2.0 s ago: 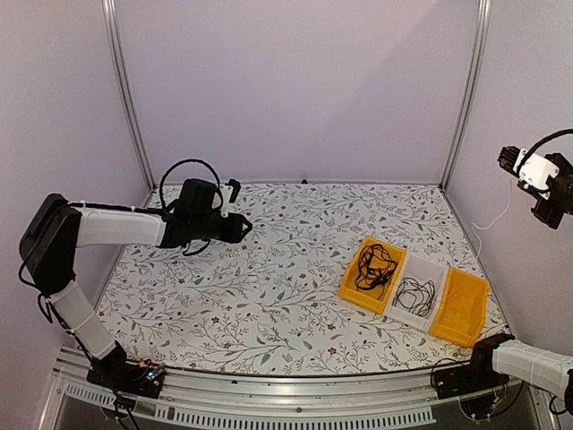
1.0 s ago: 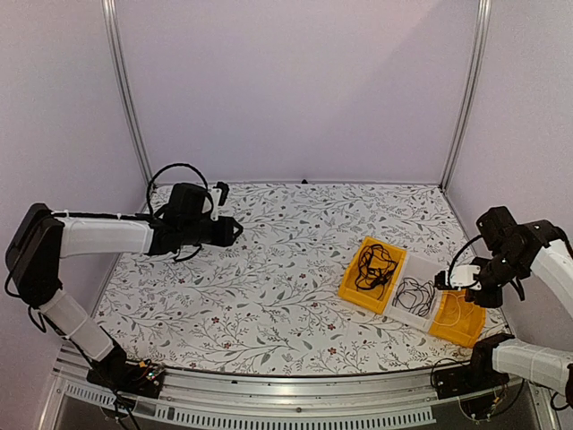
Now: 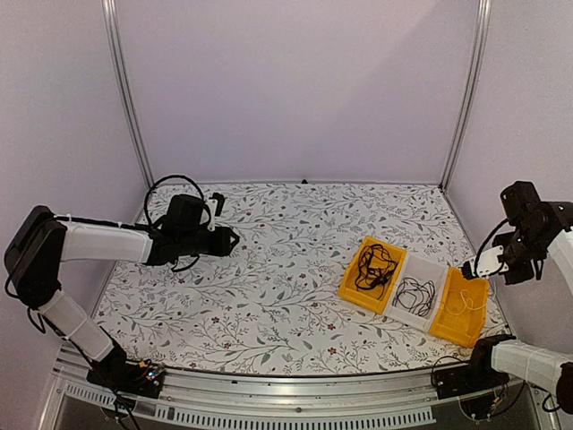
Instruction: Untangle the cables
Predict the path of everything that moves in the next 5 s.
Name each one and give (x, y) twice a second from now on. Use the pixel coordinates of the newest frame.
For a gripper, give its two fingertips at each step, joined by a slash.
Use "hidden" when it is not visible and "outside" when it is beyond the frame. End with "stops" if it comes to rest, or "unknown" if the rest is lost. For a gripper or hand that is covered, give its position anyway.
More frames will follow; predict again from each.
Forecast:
white cable: (269, 248) (269, 248) (269, 248) (269, 248) (269, 248) (269, 248) (269, 248) (279, 238) (283, 234) (284, 234) (288, 239)
robot's left gripper: (226, 238)/(238, 239) (223, 239)/(235, 240) (225, 232)/(237, 233) (216, 238)/(229, 237) (242, 236)/(253, 234) (254, 239)/(263, 239) (262, 246)/(263, 246) (276, 221)/(276, 221) (283, 213)/(283, 213) (284, 212)/(284, 212) (280, 234)/(291, 240)
robot's right gripper: (501, 271)/(501, 270) (474, 289)/(474, 288) (466, 283)/(465, 271) (447, 229)/(447, 212) (354, 218)/(356, 208) (335, 220)/(338, 213) (328, 223)/(332, 215) (318, 214)/(322, 202) (292, 229)/(293, 217) (284, 220)/(285, 215) (285, 218)/(285, 218)

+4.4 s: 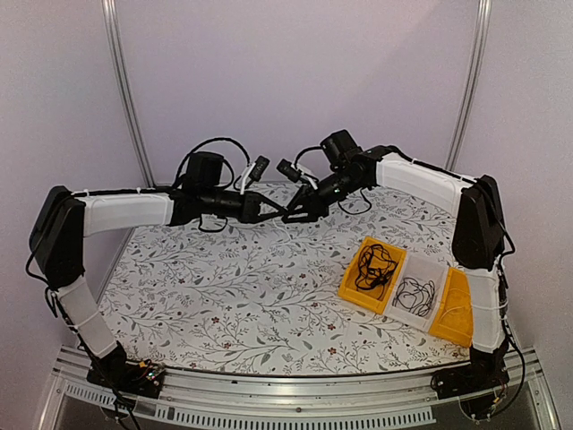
white cable: (284, 234) (288, 238) (292, 246) (334, 163) (377, 158) (418, 182) (449, 249) (464, 293) (461, 307) (459, 314) (457, 308)
robot's left gripper: (284, 212)/(284, 212) (278, 230)/(289, 236) (290, 257)/(293, 259) (284, 273)/(287, 274) (277, 273)/(284, 276) (274, 249)/(283, 252) (272, 247)/(282, 250) (269, 253)/(279, 256) (264, 252)/(274, 254) (256, 254)/(268, 256) (242, 248)/(255, 249)
robot's right gripper: (284, 220)/(286, 214) (285, 217)/(285, 217) (292, 216)/(292, 216) (332, 134)/(332, 134) (367, 105)/(367, 105) (418, 152)/(418, 152) (461, 214)/(461, 214) (471, 270)/(471, 270) (457, 298)/(457, 298) (455, 310)/(454, 304) (473, 275)/(469, 259)

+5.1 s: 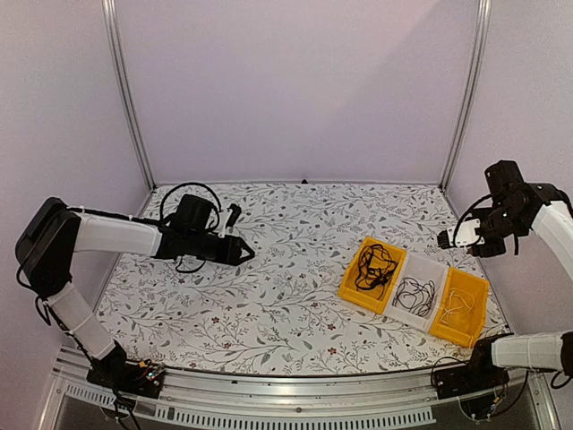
white cable: (288, 276) (288, 276) (288, 275) (287, 268) (287, 264) (289, 261) (299, 242) (319, 174) (390, 151) (447, 154) (471, 185)
robot's left gripper: (241, 253)/(253, 255) (275, 263)/(284, 264) (286, 278)/(289, 278) (287, 247)/(287, 247) (292, 244)/(292, 244) (292, 243)/(293, 243) (305, 226)/(308, 227) (289, 251)/(290, 252) (276, 260)/(281, 260) (275, 262)/(282, 263) (275, 264)/(282, 265)
robot's right gripper: (468, 252)/(465, 236) (384, 236)/(383, 223) (349, 234)/(350, 223) (320, 219)/(323, 210) (297, 234)/(299, 227) (295, 237)/(295, 237) (304, 218)/(305, 218) (347, 130)/(347, 130) (425, 97)/(425, 97) (486, 101)/(486, 101) (495, 131)/(495, 131)

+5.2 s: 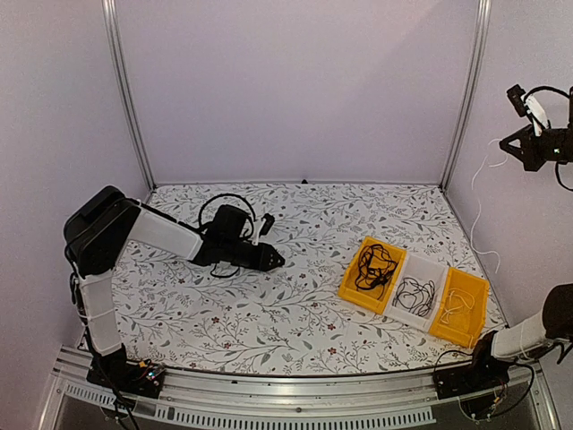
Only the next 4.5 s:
white cable: (481, 201) (478, 253) (467, 294) (463, 305) stops
robot's left gripper: (277, 261)/(283, 261) (273, 257)/(279, 258) (271, 260)/(277, 260) (264, 263)/(270, 264) (262, 267)/(269, 267) (262, 267)/(269, 267) (260, 269)/(267, 269) (260, 269)/(266, 269) (258, 261)/(265, 262) (250, 226)/(258, 227)
robot's right gripper: (502, 144)/(502, 144) (512, 188)/(512, 188) (486, 260)/(486, 260) (473, 295)/(473, 295) (494, 270)/(494, 270) (486, 273)/(486, 273) (468, 299)/(468, 298) (463, 305)/(463, 305) (473, 304)/(477, 290) (466, 215)/(477, 197)

